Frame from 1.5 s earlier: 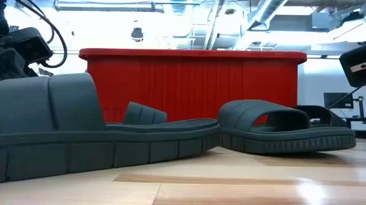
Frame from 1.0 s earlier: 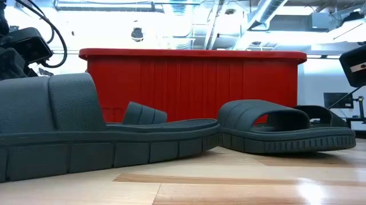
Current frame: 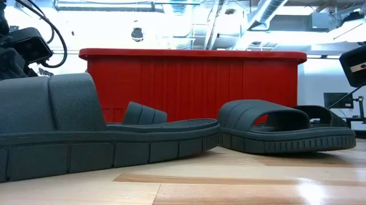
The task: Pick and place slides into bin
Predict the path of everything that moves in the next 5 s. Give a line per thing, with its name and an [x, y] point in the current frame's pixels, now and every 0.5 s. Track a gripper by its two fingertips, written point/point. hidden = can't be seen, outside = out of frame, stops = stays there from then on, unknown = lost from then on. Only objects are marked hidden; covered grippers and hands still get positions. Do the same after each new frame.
robot's left gripper: [36, 97]/[36, 97] [36, 97]/[36, 97] [36, 97]/[36, 97] [36, 97]/[36, 97] [46, 96]/[46, 96] [44, 82]/[44, 82] outside outside outside outside [110, 45]/[102, 54]

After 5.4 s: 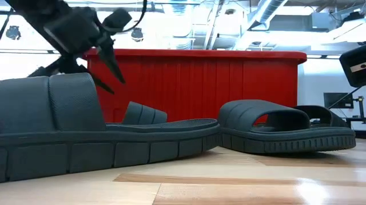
black slide sandal: [125, 123] [125, 123] [126, 123] [126, 124] [128, 123] [126, 120] [121, 101] [127, 53] hidden [168, 2] [155, 27]
robot's left gripper: [123, 81]/[114, 90] [135, 97]/[125, 105] [137, 104]/[127, 111] [145, 106]/[135, 113] [141, 111]/[140, 111] [139, 110]/[139, 110] [136, 93]/[136, 93] [145, 48]/[145, 48] outside outside [153, 23]/[153, 23]

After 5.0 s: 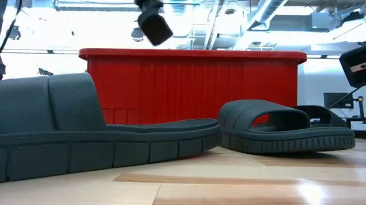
robot's left gripper: [153, 23]/[153, 23] [144, 62]/[144, 62] [141, 79]/[141, 79] [138, 84]/[138, 84] [139, 92]/[139, 92] [136, 110]/[136, 110] [137, 112]/[137, 112] [137, 111]/[136, 115] [136, 112]/[134, 117] [136, 109]/[133, 113] [130, 104]/[126, 106]

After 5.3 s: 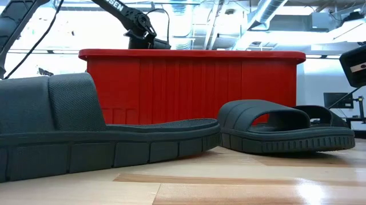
robot's left gripper: [128, 100]/[124, 101] [135, 84]/[132, 84] [140, 67]/[137, 67] [155, 46]/[154, 44] outside outside outside outside [176, 5]/outside [160, 7]/[160, 4] [126, 3]/outside

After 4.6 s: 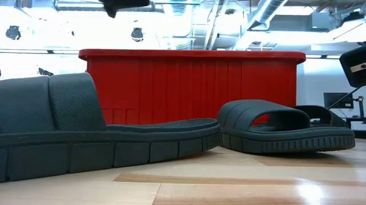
robot's left gripper: [150, 3]/outside [125, 6]/[123, 3] [125, 11]/[124, 10] [124, 17]/[122, 17] stops
robot's right gripper: outside outside outside outside outside outside outside [327, 21]/[327, 21] [328, 62]/[328, 62] [300, 67]/[300, 67] [320, 121]/[320, 121]

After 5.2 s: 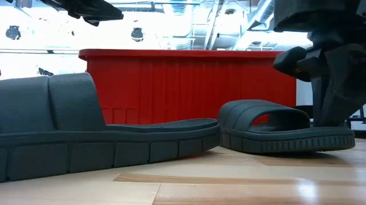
black slide sandal: [276, 129] [276, 129] [278, 129] [280, 129] [280, 129] [278, 128] [277, 126] [276, 127] [276, 127] [289, 97] hidden
robot's right gripper: [321, 129]/[321, 129] [328, 134]/[328, 134] [331, 133]/[317, 133] [314, 99]/[300, 98] [306, 99]/[297, 97] outside/[349, 98] outside/[345, 131] [354, 163]/[333, 153] [334, 154]/[333, 154] [362, 87]/[361, 87] outside

